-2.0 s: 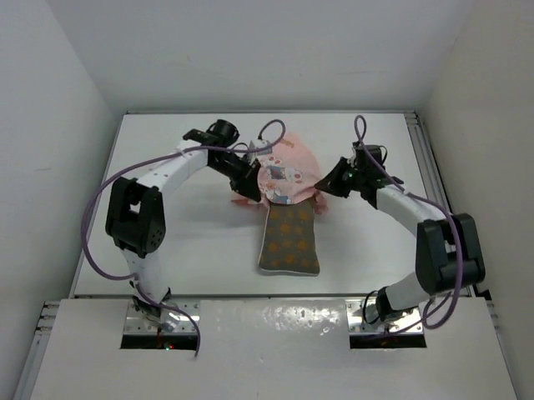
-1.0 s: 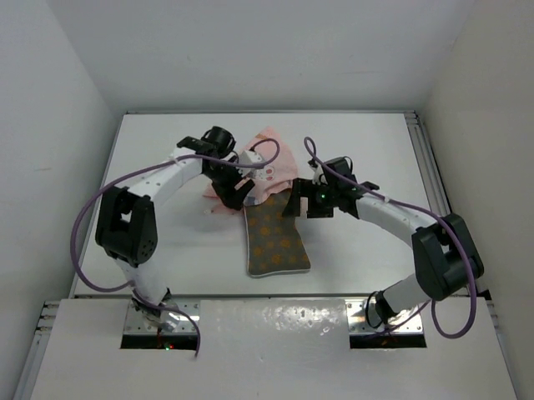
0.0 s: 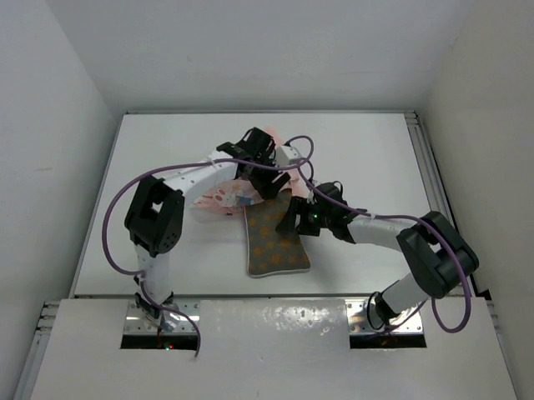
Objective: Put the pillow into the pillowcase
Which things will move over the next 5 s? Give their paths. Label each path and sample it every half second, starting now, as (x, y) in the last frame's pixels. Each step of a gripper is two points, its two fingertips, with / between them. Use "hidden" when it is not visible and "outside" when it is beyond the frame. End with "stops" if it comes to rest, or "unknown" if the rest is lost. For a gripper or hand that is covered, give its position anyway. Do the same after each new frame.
grey pillow with orange dots: (275, 232) (275, 231) (280, 228) (296, 221) (299, 221) (305, 234) (306, 243) (300, 237) (299, 212) (315, 208) (313, 222)
pink rabbit-print pillowcase: (255, 177) (255, 177) (259, 178) (280, 179) (280, 182) (288, 188) (292, 188) (295, 185) (298, 180) (306, 178) (321, 177)
robot's left gripper: (266, 183)/(275, 197) (267, 188)/(272, 196) (279, 177)/(280, 178) (290, 176)/(290, 177) (288, 181)/(288, 182) (270, 180)/(280, 200) (263, 207)/(272, 227) (264, 223)/(265, 224) (281, 196)/(282, 198) (290, 207)/(290, 209) (280, 193)/(287, 212)
robot's right gripper: (277, 228)/(293, 231) (279, 228)/(289, 231) (284, 217)/(285, 217) (295, 202)/(297, 202) (297, 198)/(298, 197) (304, 212)/(329, 214) (301, 233)/(327, 233) (294, 231)/(295, 231) (301, 198)/(302, 199) (316, 194)/(317, 194) (313, 213)/(314, 214)

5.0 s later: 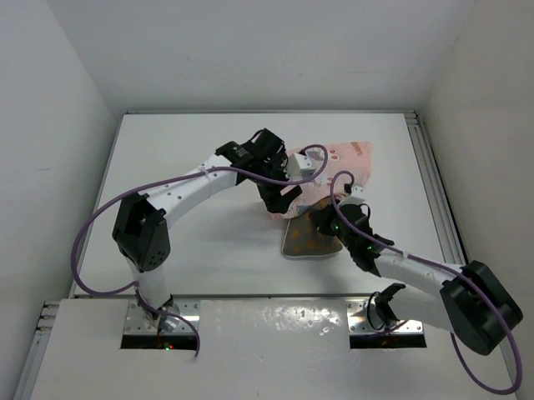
grey pillow with orange dots: (313, 223) (310, 225) (311, 224) (313, 217) (313, 217) (303, 231) (303, 231) (303, 231) (304, 231) (307, 216) (302, 204)
pink rabbit-print pillowcase: (321, 177) (317, 177) (317, 178) (315, 178) (300, 183) (290, 186) (290, 183) (290, 183) (290, 182) (305, 178) (315, 180)
robot's left gripper: (280, 193)/(287, 212) (295, 208)/(302, 230) (305, 218)/(306, 219) (306, 207)/(306, 209) (308, 204)/(308, 205) (278, 203)/(283, 225) (251, 221)/(259, 247) (290, 227)/(292, 259) (301, 233)/(303, 259) (294, 225)/(295, 229) (293, 192)/(295, 196)
robot's right gripper: (313, 213)/(314, 214) (309, 219)/(310, 220) (309, 221)/(310, 221) (312, 204)/(313, 204) (316, 197)/(317, 197) (315, 208)/(325, 211) (338, 211)/(348, 215) (328, 217)/(335, 220) (327, 225)/(328, 225) (326, 229)/(327, 229) (325, 234)/(325, 235)

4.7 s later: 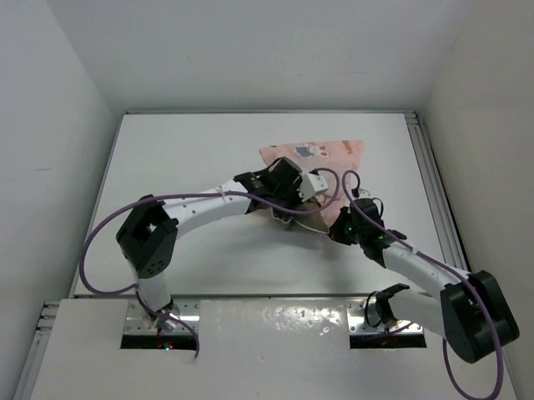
grey pillow with orange dots: (303, 206) (302, 202) (302, 208) (297, 217) (291, 218) (291, 214) (295, 184) (304, 140) (308, 124) hidden hidden
pink rabbit-print pillowcase: (315, 177) (315, 183) (317, 184) (319, 183) (319, 183) (318, 182) (306, 187) (297, 182) (312, 157) (307, 158) (288, 149)
robot's left gripper: (291, 207)/(292, 210) (291, 190)/(293, 194) (283, 201)/(288, 211) (274, 190)/(288, 218) (223, 186)/(241, 209) (254, 211)/(255, 213) (271, 157)/(272, 159) (265, 97)/(266, 99) (261, 87)/(263, 89) (250, 75)/(252, 76) (221, 69)/(223, 70)
robot's right gripper: (326, 232)/(327, 232) (319, 224)/(320, 224) (316, 230)/(327, 231) (328, 229)/(345, 236) (320, 236)/(331, 241) (325, 239)/(325, 239) (335, 163)/(335, 164) (346, 139)/(346, 139) (362, 107)/(362, 108) (371, 107)/(372, 107) (344, 118)/(345, 118)

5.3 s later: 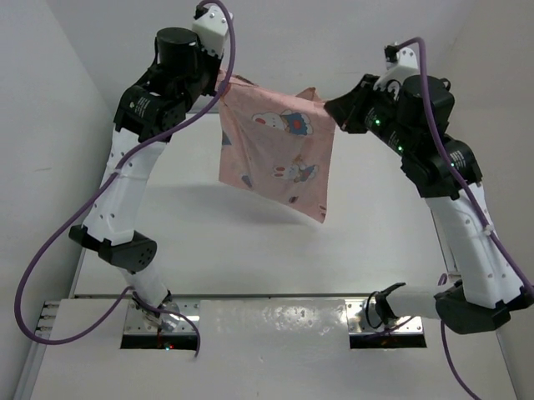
pink rabbit-print pillowcase: (276, 145) (225, 148) (236, 159) (286, 174) (291, 202) stops
robot's left gripper: (208, 66)/(210, 67) (151, 44)/(154, 44) (171, 61)/(173, 62) (206, 123)/(207, 125) (215, 141)/(216, 143) (233, 146)/(234, 147) (188, 133)/(213, 136) (238, 137)/(242, 139) (228, 148)/(236, 152) (223, 148)/(234, 154) (218, 140)/(239, 151)
robot's right gripper: (328, 103)/(328, 103) (239, 141)/(239, 141) (288, 129)/(288, 129) (351, 137)/(351, 137) (358, 147)/(358, 147) (332, 136)/(332, 136) (349, 129)/(368, 144) (311, 152)/(311, 152) (284, 158)/(285, 158) (307, 120)/(307, 120) (332, 140)/(351, 145)

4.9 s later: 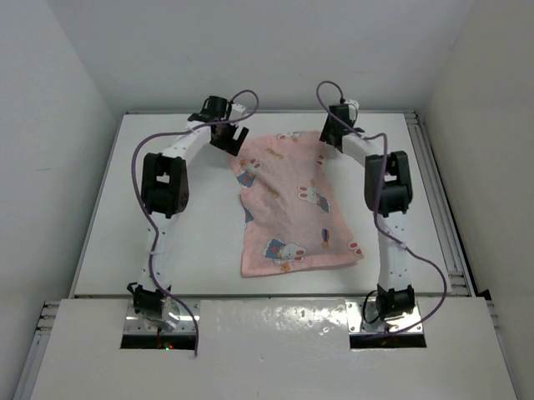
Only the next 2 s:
robot's left gripper: (218, 143)/(238, 154) (227, 161)/(245, 173) (218, 184)/(237, 195) (184, 161)/(210, 170) (145, 153)/(177, 155)
robot's right gripper: (327, 137)/(339, 140) (326, 195)/(349, 200) (321, 230)/(336, 236) (376, 189)/(403, 205) (404, 201)/(433, 220)

